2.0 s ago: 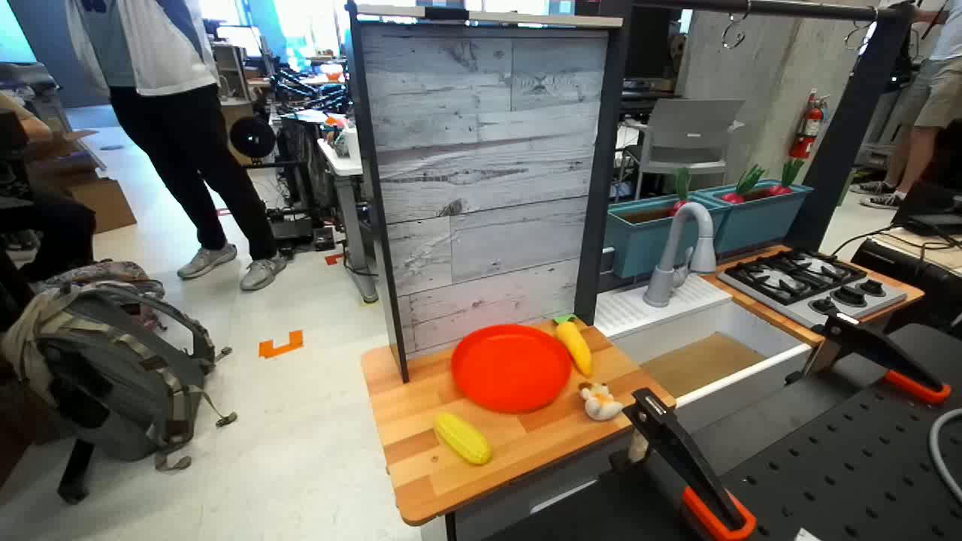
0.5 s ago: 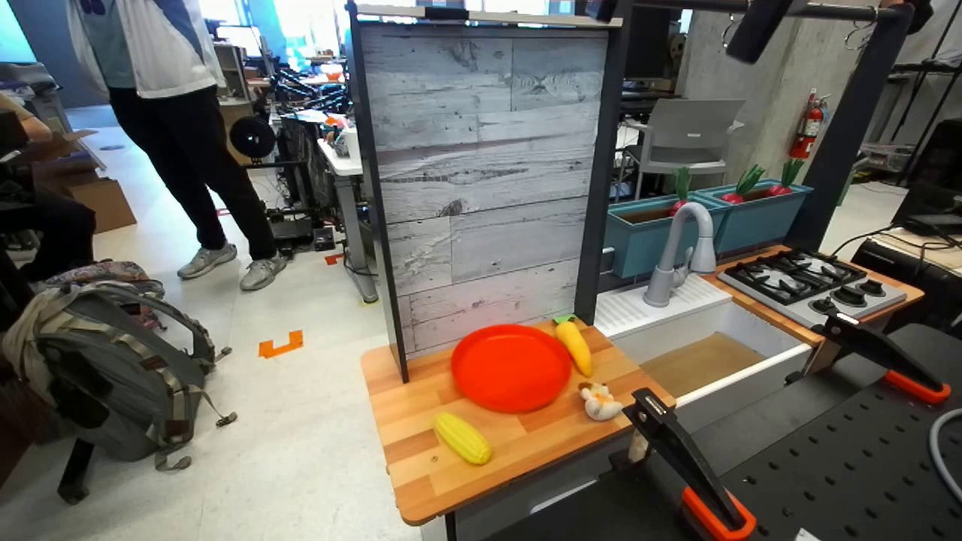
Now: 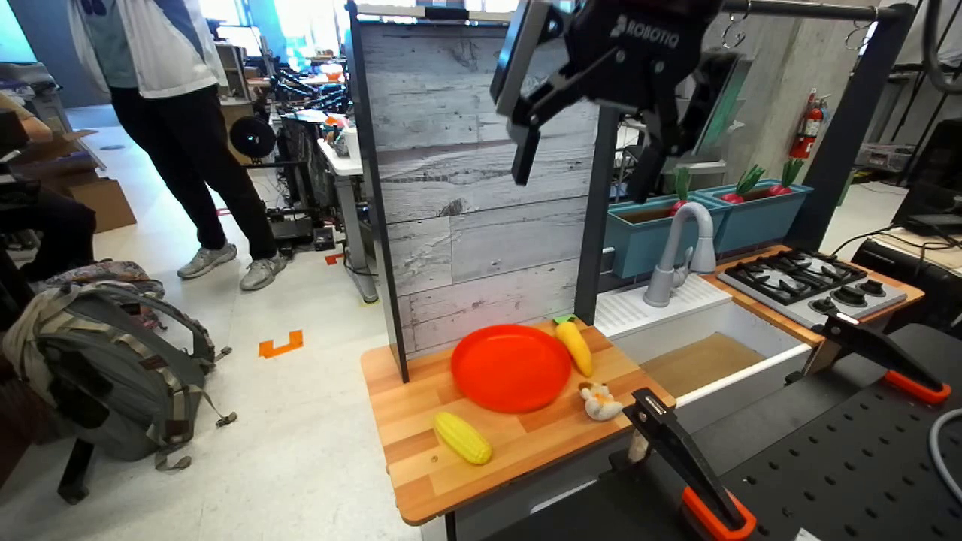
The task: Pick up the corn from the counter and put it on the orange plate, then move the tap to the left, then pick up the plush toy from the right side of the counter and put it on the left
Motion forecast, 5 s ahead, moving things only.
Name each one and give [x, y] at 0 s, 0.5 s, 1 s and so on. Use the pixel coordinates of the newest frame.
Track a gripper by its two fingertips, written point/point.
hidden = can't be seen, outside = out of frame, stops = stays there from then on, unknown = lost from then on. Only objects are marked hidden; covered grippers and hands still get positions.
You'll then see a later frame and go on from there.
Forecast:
yellow toy corn: [463, 439] [463, 439] [463, 439] [460, 439] [452, 435] [459, 408] [466, 381] [499, 359] [522, 357] [522, 364] [518, 369]
gripper: [630, 196]/[524, 180] [553, 322]/[459, 319] [513, 391]/[432, 392] [490, 434]/[417, 435] [463, 452]/[424, 453] [452, 449]/[426, 450] [457, 410]/[432, 411] [509, 379]/[485, 377] [536, 376]/[514, 374] [531, 386]/[509, 384] [539, 389]/[495, 385]

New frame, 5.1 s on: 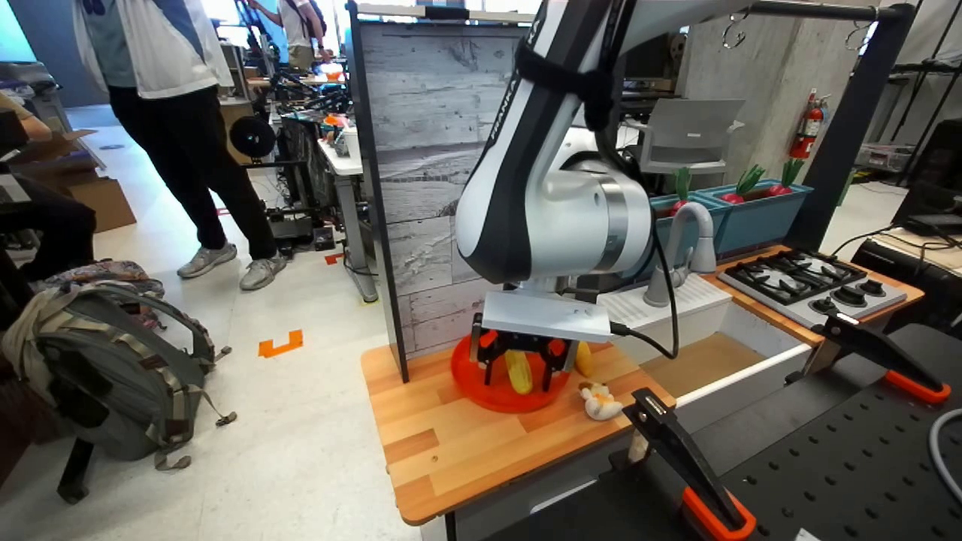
gripper: [542, 388]/[491, 383] [546, 376]/[486, 370] [594, 346]/[527, 341] [694, 283]/[625, 288] [764, 227]/[699, 240] [774, 211]/[714, 224] [737, 227]/[686, 240] [746, 235]/[698, 246] [729, 248]/[707, 253] [712, 243]/[689, 248] [707, 244]/[693, 248]

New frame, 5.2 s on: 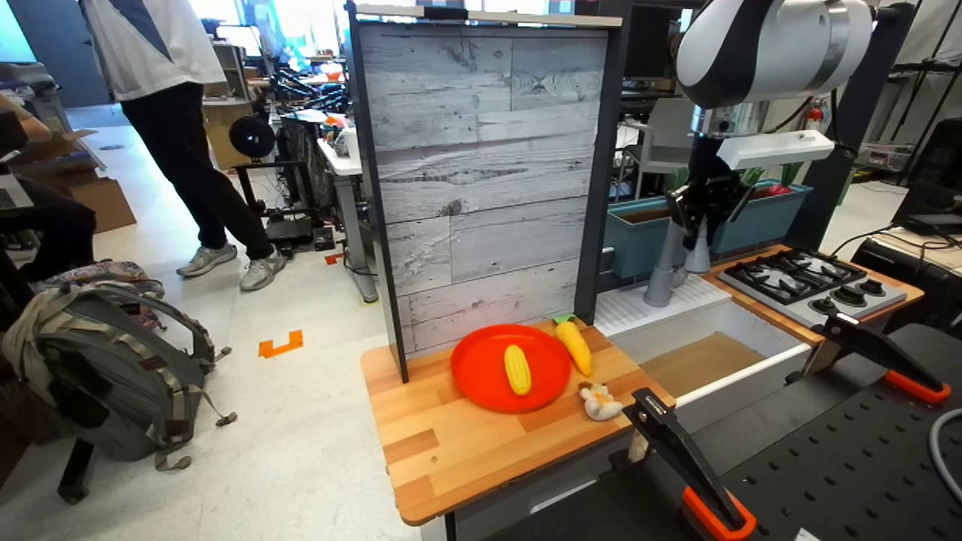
gripper: [705, 245]/[690, 248] [685, 245]/[668, 245] [657, 241]/[641, 238] [654, 240]/[624, 235] [673, 235]/[621, 226] [678, 247]/[619, 239] [650, 303]/[587, 300] [643, 364]/[579, 370] [646, 376]/[587, 389] [635, 395]/[580, 412] [609, 399]/[580, 409]

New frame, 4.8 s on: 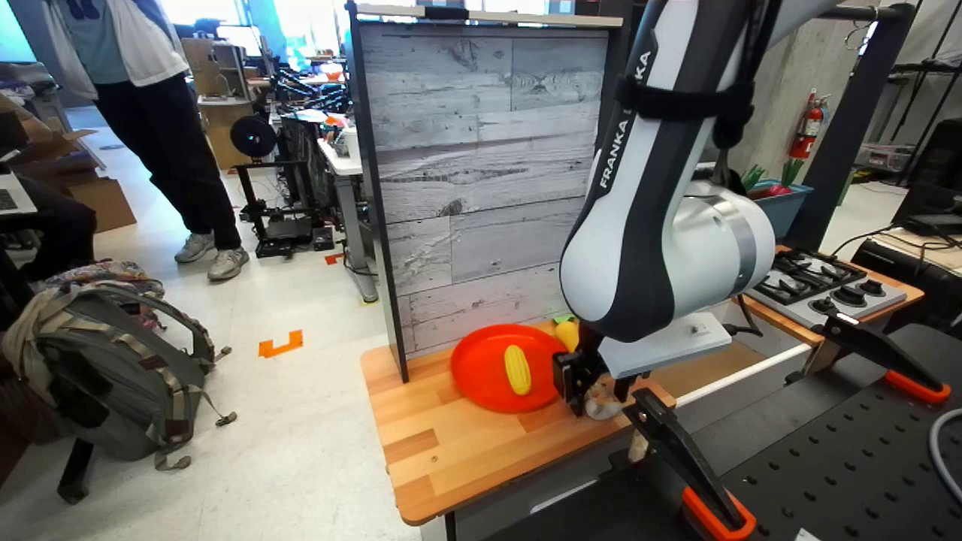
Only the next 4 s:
white and tan plush toy: [600, 401] [599, 396] [589, 373] [571, 354] [523, 376] [475, 397] [449, 411] [443, 417] [437, 423]
gripper: [619, 398]/[578, 412] [597, 396]/[584, 400] [595, 388]/[585, 391] [565, 342]/[555, 344] [503, 356]/[492, 358] [457, 390]/[446, 393] [446, 420]/[436, 424] [450, 419]/[421, 429] [460, 398]/[399, 415]

